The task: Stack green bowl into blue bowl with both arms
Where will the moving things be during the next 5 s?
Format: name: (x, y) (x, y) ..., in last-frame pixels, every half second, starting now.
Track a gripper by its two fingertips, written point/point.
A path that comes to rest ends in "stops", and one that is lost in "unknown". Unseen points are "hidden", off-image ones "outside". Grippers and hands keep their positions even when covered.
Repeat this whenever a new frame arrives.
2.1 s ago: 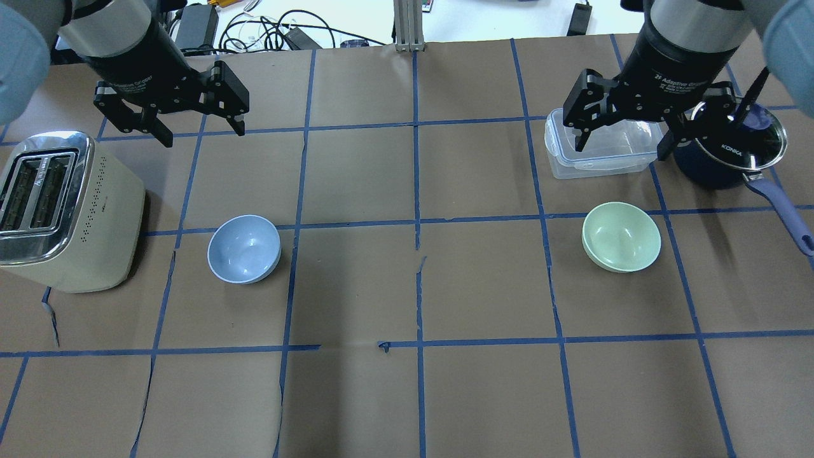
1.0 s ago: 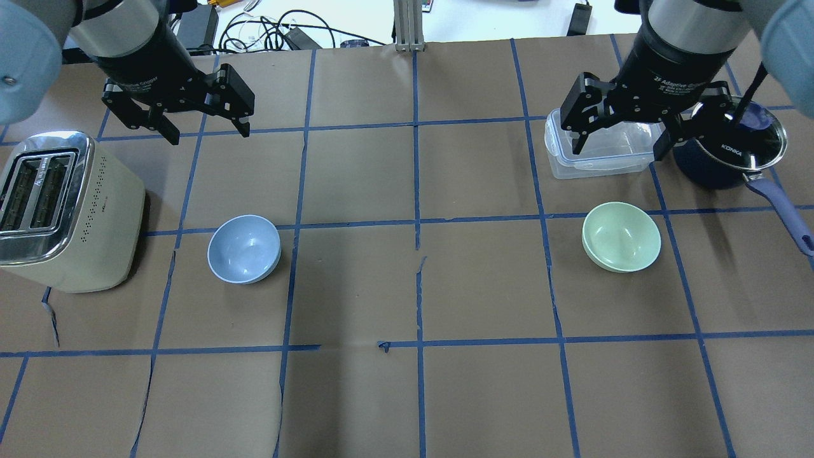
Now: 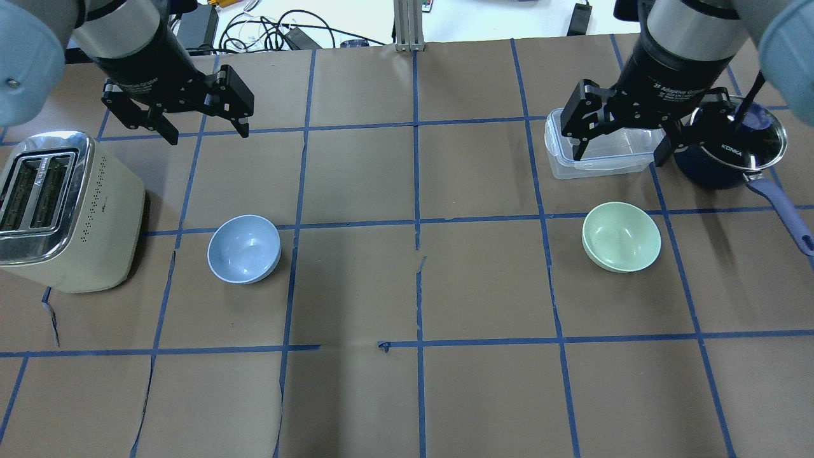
blue bowl: (244, 249) (244, 249) (244, 249) (249, 247) (285, 234) (322, 220) (367, 211) (426, 215) (429, 220) stops
green bowl: (621, 237) (621, 237) (621, 237) (621, 237) (621, 237) (621, 237) (621, 237) (622, 238) (630, 248) (638, 237) (648, 218)
robot's left gripper: (176, 140)/(241, 135) (175, 146)/(240, 142) (161, 187)/(216, 183) (192, 241)/(237, 237) (216, 253)/(233, 252) (247, 237)/(249, 237) (341, 219)/(344, 218) (394, 226)/(397, 225) (395, 230)/(397, 229) (391, 227)/(395, 226) (359, 206)/(393, 194)
robot's right gripper: (578, 155)/(652, 161) (579, 157)/(653, 163) (571, 173)/(640, 178) (558, 207)/(615, 208) (553, 238)/(603, 231) (568, 256)/(614, 238) (569, 268)/(612, 250) (583, 274)/(614, 261) (589, 268)/(594, 266) (598, 255)/(601, 254) (611, 232)/(614, 231)

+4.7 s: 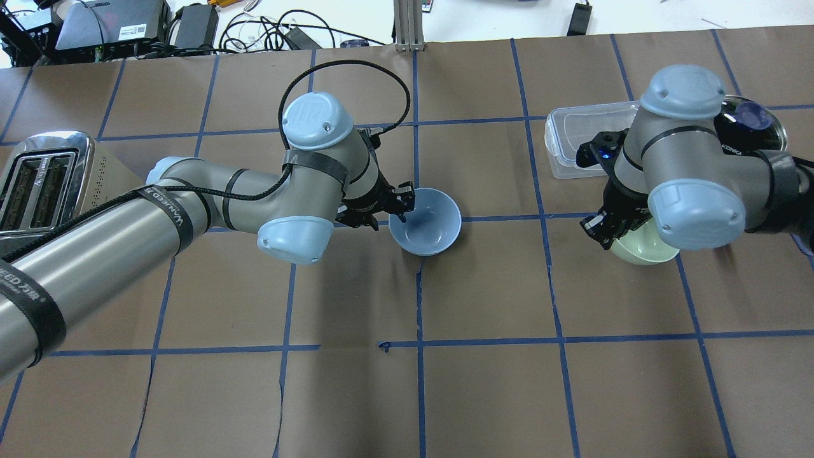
green bowl: (644, 229) (651, 210) (612, 186) (530, 173) (477, 183) (440, 198) (428, 212) stops
robot's left gripper: (382, 222)/(398, 217) (333, 185)/(373, 173) (236, 140)/(289, 139) (174, 137)/(239, 135) (175, 133)/(239, 127) (177, 140)/(240, 135) (177, 141)/(241, 136) stops
robot's right gripper: (605, 245)/(607, 244) (608, 220)/(611, 220) (571, 191)/(574, 190) (485, 174)/(488, 174) (433, 185)/(435, 185) (404, 201)/(406, 201) (388, 218)/(391, 218) (395, 219)/(398, 219) (377, 205)/(417, 202) (417, 142)/(470, 145) (505, 107)/(564, 113)

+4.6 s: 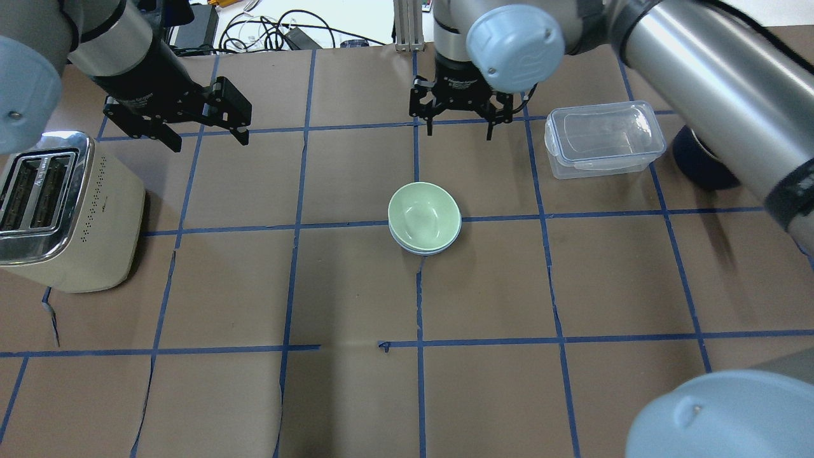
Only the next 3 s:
robot's right gripper: (431, 134)/(484, 138) (516, 106)/(575, 112) (544, 112)/(610, 116) (557, 134)/(624, 130) (562, 163)/(631, 159) (564, 160)/(634, 158) (571, 159)/(643, 160)

